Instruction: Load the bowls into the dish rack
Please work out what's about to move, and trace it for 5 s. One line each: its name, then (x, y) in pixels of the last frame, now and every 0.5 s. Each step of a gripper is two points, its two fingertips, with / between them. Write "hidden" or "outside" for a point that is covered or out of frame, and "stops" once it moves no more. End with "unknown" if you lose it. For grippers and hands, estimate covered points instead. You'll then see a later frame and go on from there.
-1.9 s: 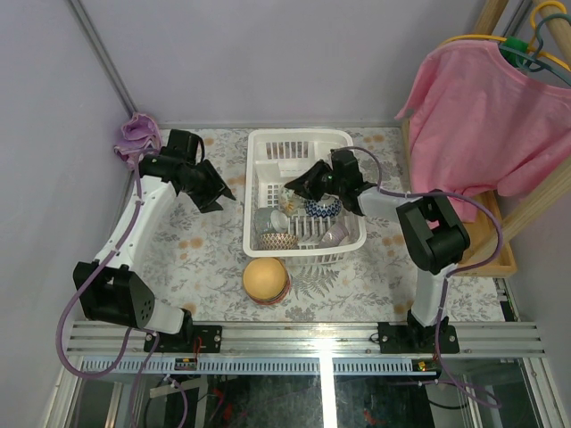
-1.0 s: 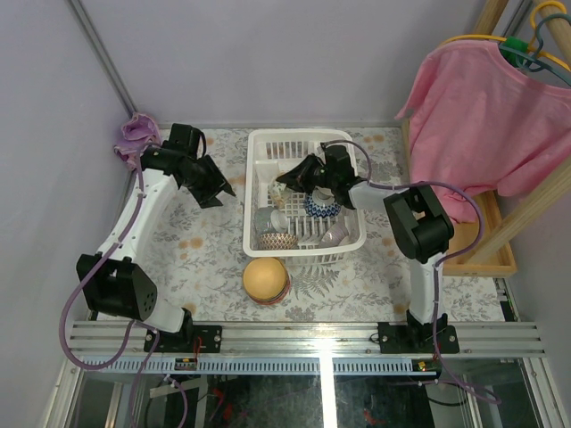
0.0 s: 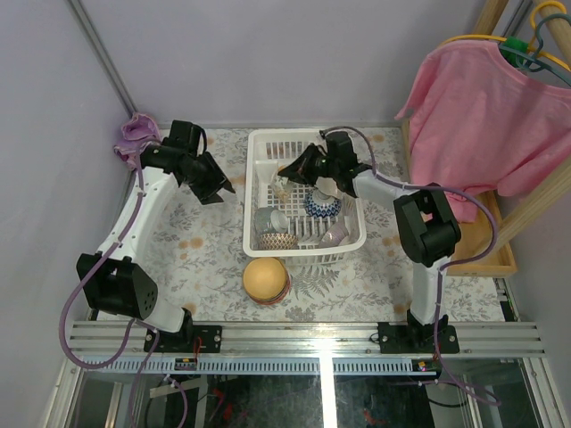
white floral bowl: (282, 185) (299, 178) (323, 193) (319, 199) (308, 187) (304, 173) (300, 159) (297, 165) (292, 175) (274, 178) (271, 176)
blue and white zigzag bowl: (322, 203) (322, 203) (319, 202) (310, 196) (301, 189) (301, 189) (301, 189) (299, 191) (297, 193) (279, 194) (275, 194)
plain off-white bowl: (327, 187) (327, 187) (327, 187) (325, 185) (321, 180) (319, 179) (317, 178) (316, 177) (315, 177) (312, 184) (312, 185)
robot's left gripper: (223, 200)/(234, 191) (222, 199)/(237, 188) (223, 196)/(239, 185) (232, 199)/(247, 190) stops
robot's right gripper: (280, 174)/(280, 174) (291, 169)/(291, 169) (323, 190)/(323, 190) (316, 192)/(316, 192) (304, 183)/(304, 183) (305, 153)/(305, 153) (298, 153)/(298, 153) (297, 167)/(297, 167) (290, 170)/(290, 170) (271, 172)/(271, 172) (269, 166)/(269, 166)

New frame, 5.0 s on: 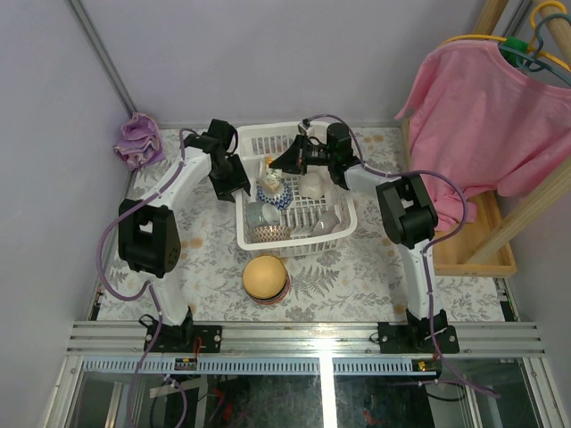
white floral bowl: (271, 176) (281, 175) (286, 178) (290, 181) (294, 184) (297, 187) (303, 187) (306, 187) (299, 182) (298, 192) (300, 193)
robot's right gripper: (270, 166)/(270, 166) (297, 150)/(297, 150) (295, 162)/(295, 162) (290, 173)/(290, 173) (291, 176)/(291, 176) (297, 178)/(300, 180) (304, 181)/(307, 183) (311, 175)/(318, 179) (324, 160)/(333, 164) (307, 168)/(316, 169) (297, 180)/(305, 179)

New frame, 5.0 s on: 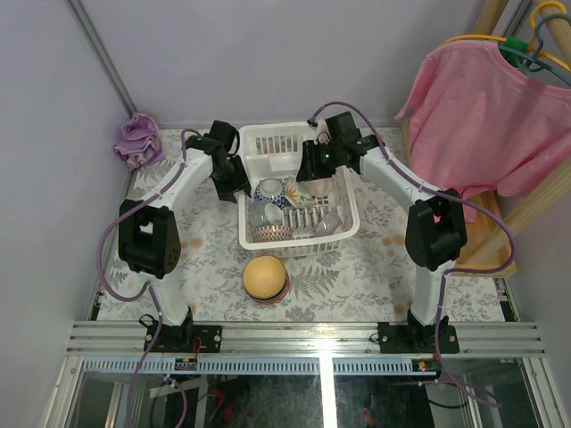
robot's right gripper: (297, 180)/(304, 179) (293, 184)/(299, 183) (294, 187)/(300, 186) (295, 182)/(303, 180) (296, 183)/(304, 180) (295, 187)/(302, 185) (298, 185)/(298, 185) (305, 176)/(305, 176) (301, 172)/(301, 172) (303, 173)/(303, 173) (308, 172)/(308, 173)

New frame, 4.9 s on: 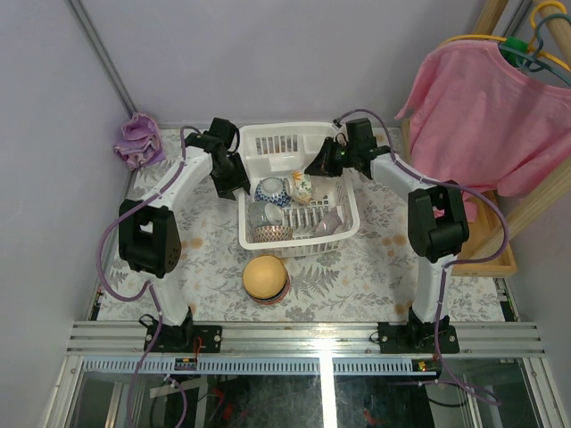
white floral bowl: (300, 187) (301, 188) (306, 190) (317, 189) stops
robot's left gripper: (234, 198)/(246, 193) (234, 198)/(246, 193) (235, 198)/(247, 193) (235, 198)/(248, 193) (234, 193)/(249, 187) (222, 185)/(247, 173) (242, 223)/(275, 211) (245, 251)/(277, 240) (237, 281)/(262, 273) (241, 287)/(258, 282) (244, 289)/(261, 285)
robot's right gripper: (307, 172)/(307, 173) (312, 174)/(316, 176) (313, 175)/(323, 178) (317, 163)/(331, 166) (315, 165)/(336, 169) (325, 156)/(350, 162) (333, 173)/(358, 180) (335, 190)/(359, 198) (321, 222)/(339, 223) (326, 227)/(344, 227) (327, 229)/(345, 229)

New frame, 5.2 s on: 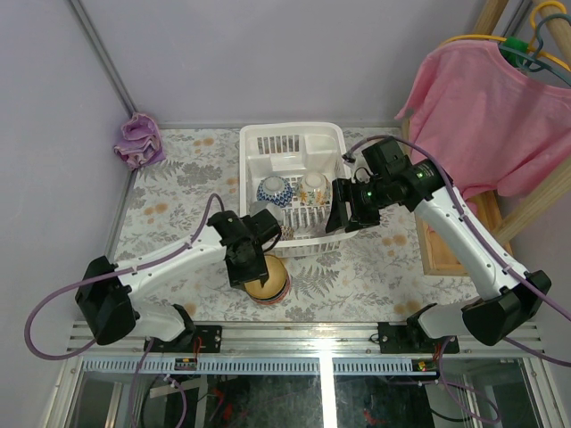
yellow bowl: (265, 277) (265, 277) (265, 277) (265, 277) (265, 277) (265, 277) (264, 267) (277, 210) (290, 154) (285, 137) (283, 135)
robot's left gripper: (246, 289)/(262, 285) (247, 285)/(256, 283) (252, 283)/(257, 282) (262, 260)/(280, 256) (272, 266)/(290, 262) (275, 270)/(285, 268) (280, 266)/(282, 265) (289, 226)/(291, 225) (293, 139)/(294, 137) (289, 122)/(290, 120) (277, 125)/(278, 124)
robot's right gripper: (327, 230)/(345, 229) (327, 231)/(344, 231) (310, 250)/(327, 245) (316, 242)/(333, 237) (346, 203)/(364, 205) (349, 213)/(367, 214) (350, 216)/(368, 217) (349, 215)/(367, 216) (361, 169)/(383, 175) (348, 157)/(370, 161) (342, 161)/(364, 164)

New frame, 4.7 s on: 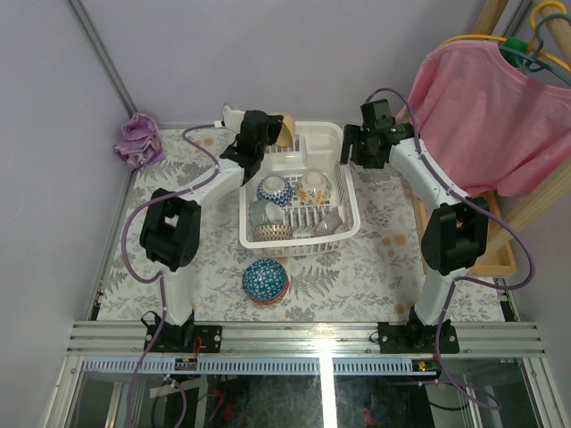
yellow bowl: (282, 130) (283, 139) (284, 148) (280, 150) (280, 150) (279, 150) (276, 151) stops
robot's left gripper: (278, 118)/(278, 116) (279, 140)/(280, 139) (277, 141)/(277, 140) (272, 140)/(273, 139) (270, 144)/(271, 142) (268, 146)/(268, 144) (263, 162)/(263, 153) (263, 165)/(266, 147) (265, 146)/(274, 125) (253, 155)/(270, 137) (251, 205)/(272, 192)
robot's right gripper: (343, 162)/(365, 165) (340, 161)/(362, 164) (339, 163)/(361, 166) (339, 166)/(361, 169) (339, 167)/(361, 171) (339, 167)/(361, 171) (338, 169)/(360, 172) (337, 168)/(361, 172) (340, 163)/(365, 168) (340, 185)/(365, 189) (334, 207)/(357, 207)

